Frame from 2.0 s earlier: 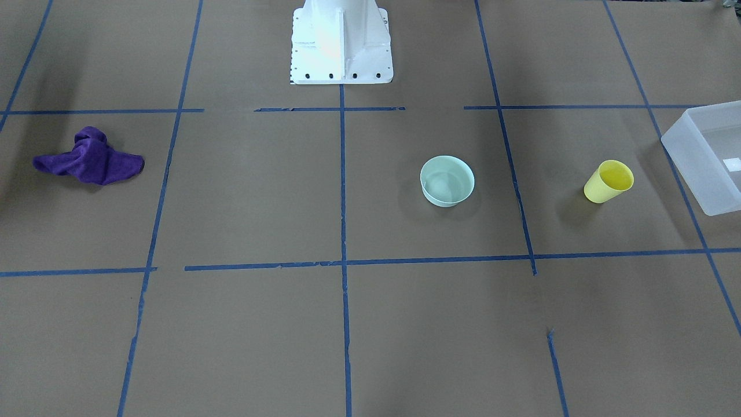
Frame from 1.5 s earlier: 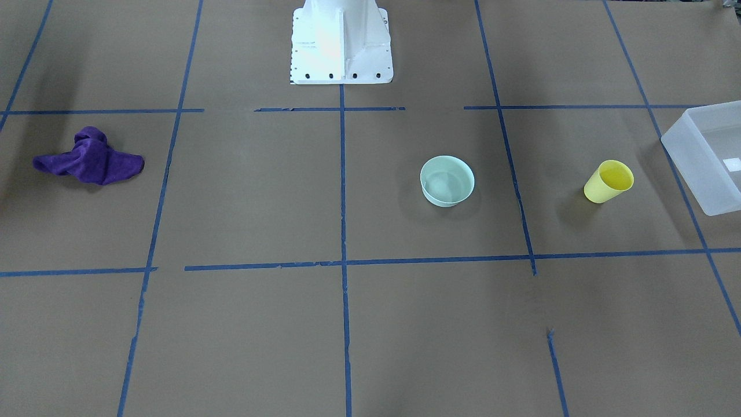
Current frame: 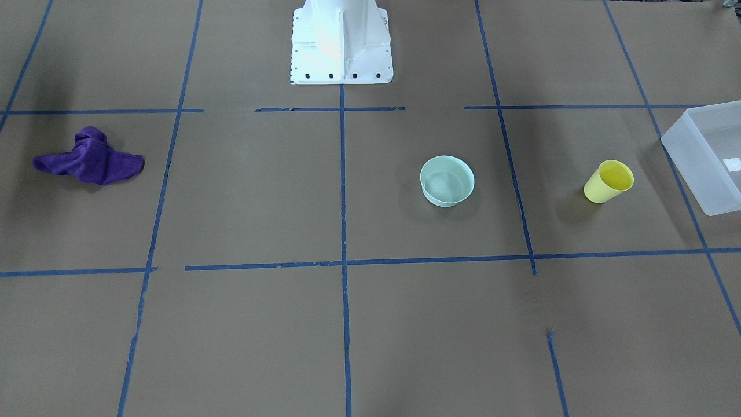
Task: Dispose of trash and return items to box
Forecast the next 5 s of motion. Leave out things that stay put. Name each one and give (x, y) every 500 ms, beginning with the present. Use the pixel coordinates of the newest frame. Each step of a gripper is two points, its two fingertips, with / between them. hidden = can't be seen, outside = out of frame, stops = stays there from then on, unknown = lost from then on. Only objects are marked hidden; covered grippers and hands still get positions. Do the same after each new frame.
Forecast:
yellow cup: (608, 182) (608, 182) (608, 182) (608, 182) (608, 182) (611, 181) (655, 169) (698, 158) (739, 147) stops
robot's left gripper: outside outside/(697, 147) (692, 181)/(648, 168) (674, 184)/(647, 178) (654, 183)/(629, 178) (630, 184)/(618, 181) (623, 178)/(622, 177) (687, 163)/(685, 163) outside outside outside

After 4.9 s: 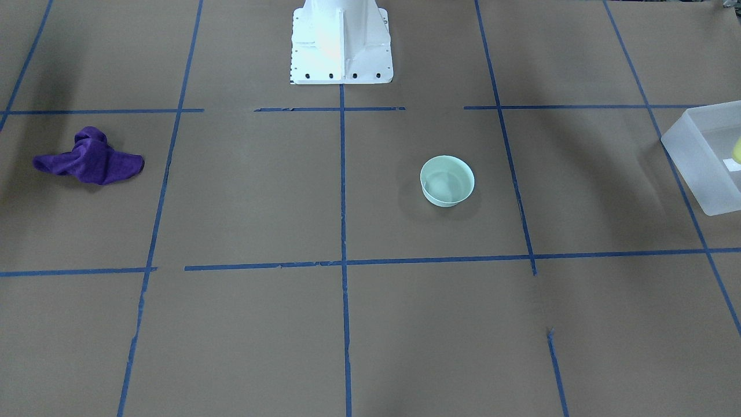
yellow cup: (740, 149) (729, 150) (718, 150) stops
purple cloth: (89, 160) (89, 160) (89, 160) (89, 160) (89, 160) (89, 160) (89, 160) (89, 160) (44, 161) hidden hidden
robot's left gripper: outside (740, 148)/(740, 147) (735, 149)/(725, 143) outside/(718, 135) outside/(726, 131) outside/(729, 133) stops
robot's right gripper: outside outside outside outside outside (74, 139)/(28, 156) (103, 148)/(64, 159) (92, 152)/(81, 156) (42, 157)/(40, 158) outside outside

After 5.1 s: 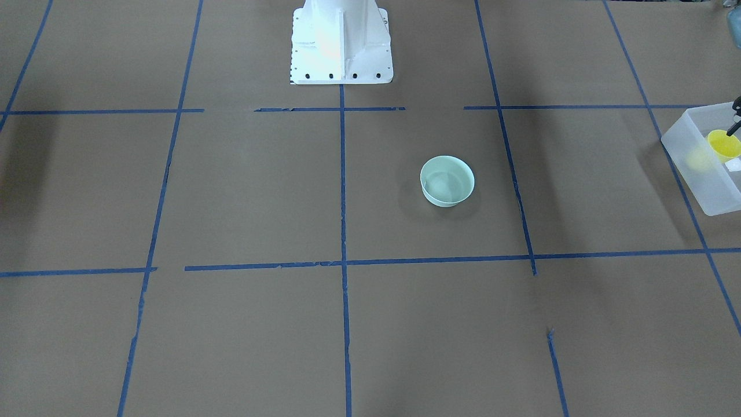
pale green bowl: (447, 181) (447, 181) (447, 181) (447, 181) (447, 181) (447, 181) (445, 181) (443, 181) (491, 176) (571, 168) (637, 162)
robot's left gripper: outside/(730, 136) outside/(730, 137) outside/(719, 138) (680, 166)/(633, 147) (566, 178)/(525, 164) (507, 187)/(476, 182) (493, 189)/(463, 184) (479, 187)/(458, 184) (474, 180)/(473, 179) (558, 181)/(557, 180) (691, 168)/(690, 167)

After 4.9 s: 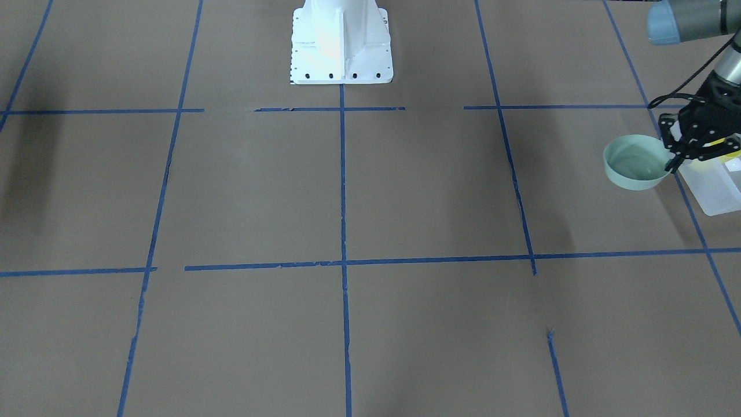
pale green bowl: (637, 162) hidden hidden hidden hidden (739, 128) stops
robot's left gripper: (672, 170)/(671, 170) outside outside outside outside outside outside outside outside outside/(733, 130) outside

